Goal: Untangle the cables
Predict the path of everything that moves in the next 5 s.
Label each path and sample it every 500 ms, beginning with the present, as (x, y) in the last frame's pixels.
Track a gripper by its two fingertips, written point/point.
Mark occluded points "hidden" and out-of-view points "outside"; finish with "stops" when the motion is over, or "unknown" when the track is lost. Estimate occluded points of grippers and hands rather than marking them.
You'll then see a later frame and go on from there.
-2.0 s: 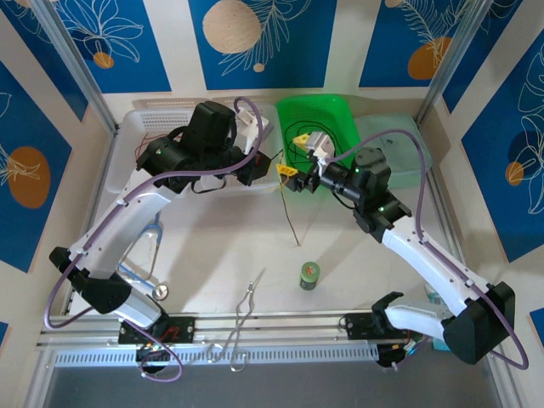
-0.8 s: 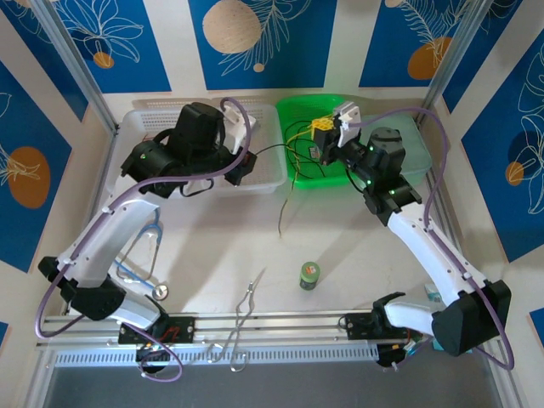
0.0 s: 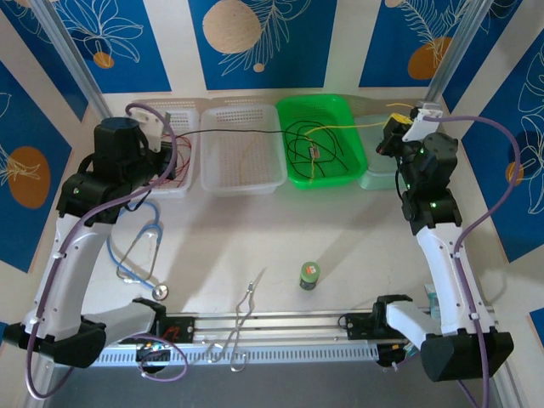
yellow cable: (340, 133) (381, 133) (428, 139) (385, 114) (298, 64) (276, 106) (254, 148) (248, 158) stops
black cable: (243, 133) (212, 138) (122, 146) (146, 153) (168, 176) (168, 179) (168, 183) (168, 185) (167, 181) (182, 155) (226, 130)
robot's left gripper: (172, 145)/(172, 146) (131, 152)/(132, 152) (118, 149)/(118, 149) (136, 152)/(137, 152) (154, 172)/(154, 172) (157, 180)/(157, 180) (161, 185)/(162, 185) (162, 186)/(162, 186) (157, 181)/(157, 181) (156, 145)/(156, 145) (203, 113)/(203, 113)
robot's right gripper: (396, 117)/(396, 117) (426, 128)/(426, 128) (442, 136)/(442, 136) (405, 91)/(405, 91) (313, 33)/(313, 33) (256, 27)/(256, 27) (248, 145)/(248, 145) (244, 171)/(254, 166) (240, 154)/(262, 141) (269, 132)/(295, 124) (319, 137)/(347, 137)

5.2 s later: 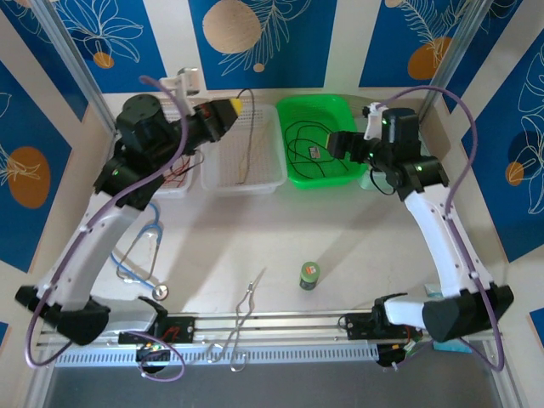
black cable: (249, 123) (292, 111) (317, 123) (319, 138) (317, 141) (314, 142) stops
robot's left gripper: (239, 104)/(240, 104) (291, 53)/(292, 53) (313, 103)/(313, 103) (319, 158)/(319, 158) (316, 163)/(316, 163) (307, 144)/(327, 146) (270, 111)/(301, 117) (160, 169)/(194, 167) (142, 216)/(174, 213) (155, 206)/(186, 205) (156, 194)/(186, 194)
robot's right gripper: (334, 140)/(362, 141) (375, 135)/(404, 143) (383, 134)/(410, 143) (381, 134)/(408, 143) (380, 137)/(407, 146) (380, 140)/(406, 149) (373, 150)/(402, 159) (340, 191)/(369, 189) (347, 199)/(375, 199) (348, 187)/(376, 188) (348, 188)/(375, 188)

